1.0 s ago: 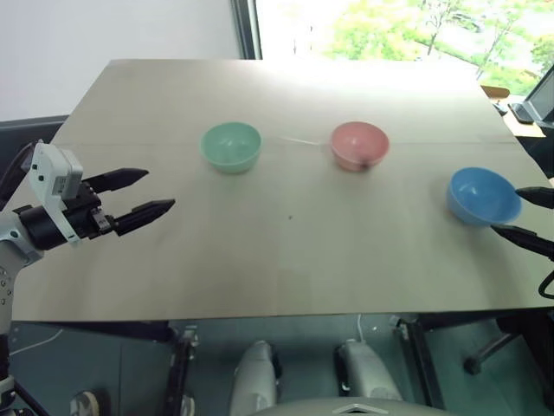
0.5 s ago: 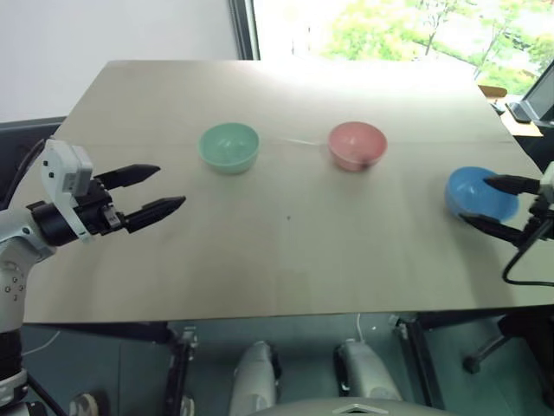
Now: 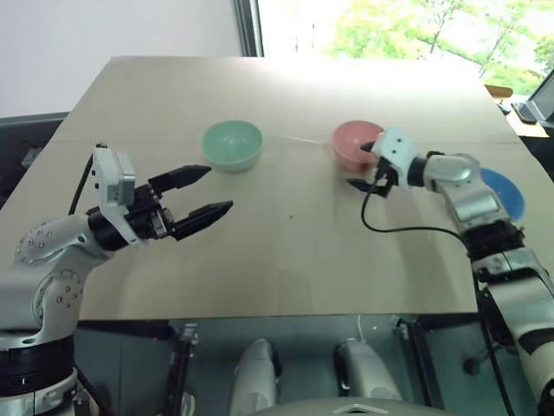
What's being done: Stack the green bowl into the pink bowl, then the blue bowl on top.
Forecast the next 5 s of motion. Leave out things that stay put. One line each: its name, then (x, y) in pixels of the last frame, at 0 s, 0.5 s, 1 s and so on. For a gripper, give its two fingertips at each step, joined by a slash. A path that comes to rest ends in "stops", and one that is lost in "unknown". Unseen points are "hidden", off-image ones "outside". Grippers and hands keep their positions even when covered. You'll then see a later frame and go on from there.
pink bowl: (359, 146) (364, 146) (335, 154) (330, 189) (331, 195) stops
green bowl: (231, 146) (231, 146) (231, 146) (231, 146) (238, 144) (243, 143) (269, 155) (308, 174) (346, 198) (334, 192) (334, 192)
blue bowl: (484, 197) (484, 197) (484, 197) (484, 197) (492, 200) (493, 200) (493, 200) (493, 200) (493, 200) (487, 199) (457, 182)
left gripper: (212, 168)/(234, 203) (211, 179)/(238, 212) (211, 175)/(240, 207) (218, 178)/(246, 210) (209, 162)/(242, 190) (227, 147)/(253, 179) (272, 161)/(283, 183) (312, 172)/(315, 193) (344, 178)/(336, 208) (313, 131)/(317, 180) (292, 150)/(299, 197)
right gripper: (360, 146)/(345, 180) (343, 166)/(340, 174) (325, 179)/(322, 185) (321, 212)/(319, 220) (323, 182)/(314, 221) (367, 150)/(343, 191) (395, 153)/(365, 192) (424, 168)/(391, 205) (445, 183)/(409, 219) (452, 191)/(417, 226) (430, 184)/(405, 208)

